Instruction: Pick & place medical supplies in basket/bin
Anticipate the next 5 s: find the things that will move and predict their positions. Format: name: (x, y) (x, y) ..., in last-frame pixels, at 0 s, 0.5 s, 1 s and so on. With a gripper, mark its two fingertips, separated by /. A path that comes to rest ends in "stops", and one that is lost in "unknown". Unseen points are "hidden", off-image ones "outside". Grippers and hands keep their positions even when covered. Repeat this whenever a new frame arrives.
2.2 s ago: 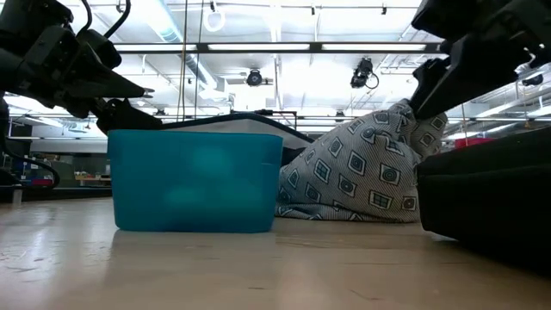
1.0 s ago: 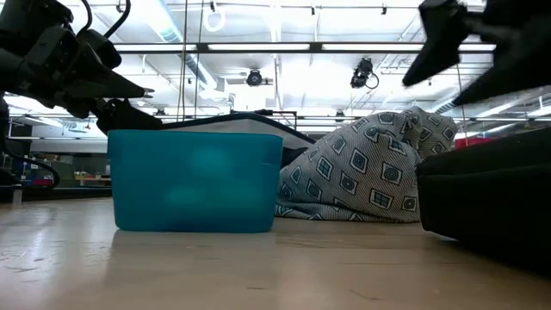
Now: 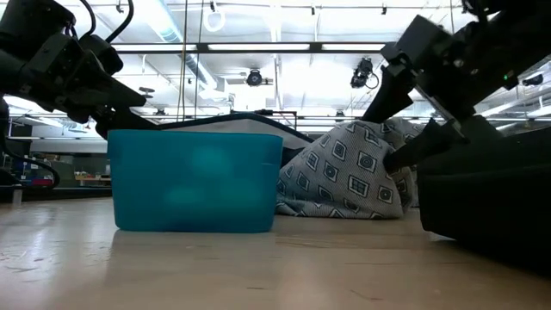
gray diamond-patterned gown: (353, 172) (353, 164) (353, 157) (331, 122) (304, 80) (277, 51) (253, 77) (246, 131) (239, 148) hidden hidden
robot's right gripper: (378, 167)/(356, 130) (365, 155)/(359, 144) (363, 132)/(362, 130) (342, 19)/(342, 17) outside outside (254, 26)/(254, 25) (239, 102)/(239, 101) (228, 104)/(231, 89) (243, 76)/(246, 57) (329, 98)/(326, 82)

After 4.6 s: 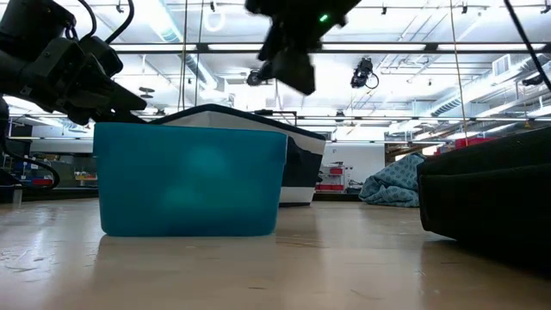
blue dotted gown: (412, 183) (412, 183) (412, 183) (412, 183) (404, 186) (397, 188) (394, 187) (393, 184) (382, 171) (357, 150) (325, 120)
robot's right gripper: (256, 76)/(258, 57) (351, 107)/(347, 91) (397, 140)/(393, 121) (423, 185)/(419, 165) (406, 205)/(405, 190) (397, 212)/(395, 204) (394, 213)/(393, 211) (402, 196)/(402, 196) (381, 149)/(381, 149) (358, 112)/(358, 112) (340, 39)/(340, 39)

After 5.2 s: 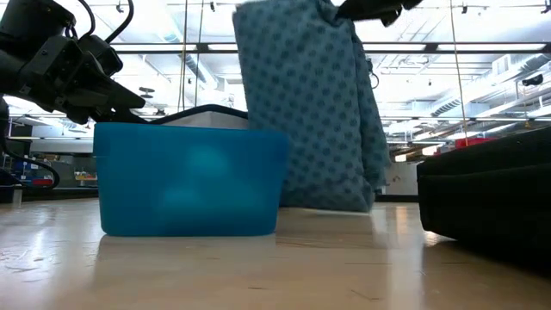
blue dotted gown: (312, 108) (291, 41) (268, 26) (256, 67) (249, 91) (239, 111) (232, 118) (227, 115) stops
robot's left gripper: (159, 131)/(143, 107) (159, 131)/(143, 107) (159, 131)/(143, 107) (159, 131)/(142, 107) (158, 133)/(142, 110) (158, 139)/(142, 117) (159, 137)/(144, 115) (158, 137)/(142, 114) (158, 135)/(140, 110) (159, 104)/(125, 69) (153, 106)/(117, 74)
robot's right gripper: (332, 20)/(332, 20) outside outside (269, 10)/(269, 10) (263, 32)/(263, 32) (261, 85)/(261, 85) (252, 115)/(253, 114) (247, 98)/(252, 94) (252, 57)/(258, 58) outside/(251, 10) outside

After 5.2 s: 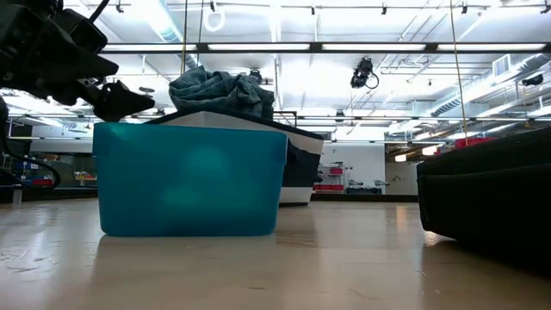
robot's left gripper: (152, 104)/(116, 74) (157, 101)/(131, 76) (157, 105)/(131, 80) (154, 112)/(129, 86) (155, 98)/(129, 72) (144, 66)/(104, 32) (151, 67)/(126, 41) (155, 77)/(138, 55) (154, 85)/(136, 62) (157, 85)/(144, 62) (154, 83)/(134, 60)
robot's right gripper: outside outside (502, 25)/(450, 47) (434, 101)/(417, 109) (433, 106)/(418, 115) (433, 123)/(419, 131) stops

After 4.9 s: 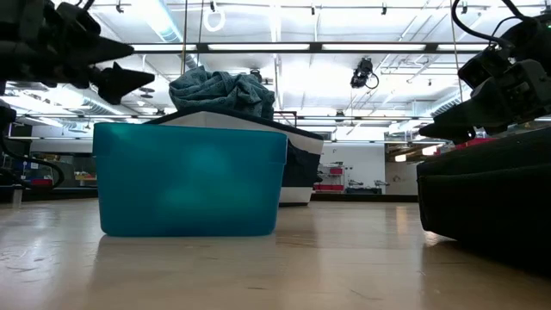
robot's left gripper: (154, 77)/(134, 53) (155, 86)/(135, 64) stops

